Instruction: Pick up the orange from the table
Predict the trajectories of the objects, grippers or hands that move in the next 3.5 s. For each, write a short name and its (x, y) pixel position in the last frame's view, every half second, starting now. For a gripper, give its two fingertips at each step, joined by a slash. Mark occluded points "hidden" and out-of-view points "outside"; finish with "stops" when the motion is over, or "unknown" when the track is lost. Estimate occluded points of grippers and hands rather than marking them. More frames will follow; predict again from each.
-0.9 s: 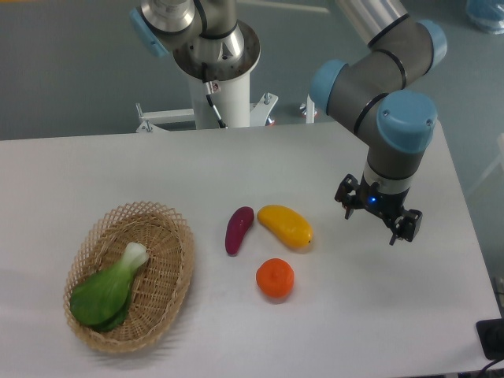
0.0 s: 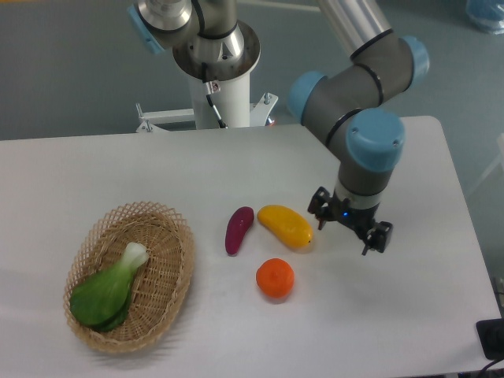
orange: (275, 278) (275, 278) (275, 278) (273, 277) (276, 280) (295, 279) (326, 270) (357, 260)
gripper: (368, 249)/(328, 225) (322, 267)/(282, 246) (296, 280)/(259, 259) (291, 286)/(255, 264) (284, 283)/(266, 272) (312, 284)/(293, 274) (358, 261)/(336, 250) (378, 262)/(353, 252)

